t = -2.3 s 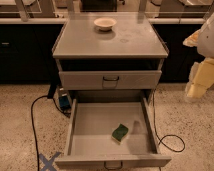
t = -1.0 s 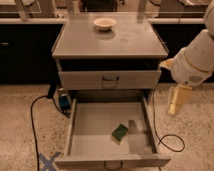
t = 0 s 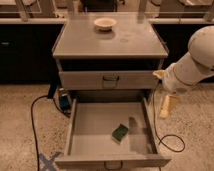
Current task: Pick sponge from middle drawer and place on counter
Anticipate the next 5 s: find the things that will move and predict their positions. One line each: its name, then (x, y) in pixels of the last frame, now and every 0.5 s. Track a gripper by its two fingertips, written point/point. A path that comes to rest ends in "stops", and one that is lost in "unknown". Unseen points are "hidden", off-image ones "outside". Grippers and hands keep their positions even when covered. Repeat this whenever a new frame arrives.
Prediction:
robot gripper: (153, 73)/(162, 118) (144, 80)/(151, 121) (136, 91)/(143, 130) (130, 104)/(136, 143) (127, 108)/(133, 147) (123, 108)/(131, 144) (120, 105)/(128, 140) (117, 107)/(126, 141) (113, 111)/(125, 142) (113, 113)/(125, 143) (112, 113)/(124, 143)

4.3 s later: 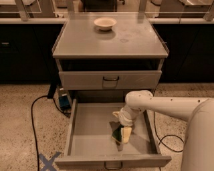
green and yellow sponge: (120, 133) (120, 133) (120, 133) (120, 133) (120, 133) (120, 133) (120, 133) (120, 134) (120, 134) (120, 135) (123, 129)
robot gripper: (113, 113)/(125, 143) (112, 113)/(124, 143) (112, 116)/(124, 145) (112, 119)/(123, 148) (112, 121)/(122, 150) (113, 123)/(123, 150) (112, 124)/(123, 152) (112, 125)/(122, 151) (112, 128)/(120, 147) (113, 131)/(118, 145) (115, 125)/(121, 139)

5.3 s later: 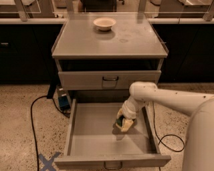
green and yellow sponge: (125, 121) (123, 101) (122, 88) (121, 81) (120, 65) (119, 45) (119, 32) (117, 38) (113, 41) (114, 47) (115, 48)
robot gripper: (117, 118)/(123, 131) (115, 97)/(122, 111) (113, 85)/(121, 98) (111, 78)/(120, 92) (110, 62)/(118, 77) (109, 43)/(117, 58) (108, 29)/(116, 45) (107, 34)/(113, 49) (105, 36)/(109, 51) (106, 42)/(109, 56) (107, 44)/(109, 58)

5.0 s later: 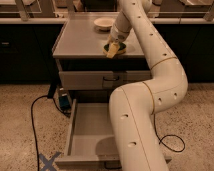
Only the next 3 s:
green and yellow sponge: (115, 48) (118, 45) (122, 41) (124, 46) stops
robot gripper: (107, 44)/(109, 58) (110, 40)/(112, 54) (113, 37)/(115, 49) (115, 42)/(117, 54) (115, 42)/(117, 54) (115, 40)/(117, 54) (114, 39)/(117, 54)

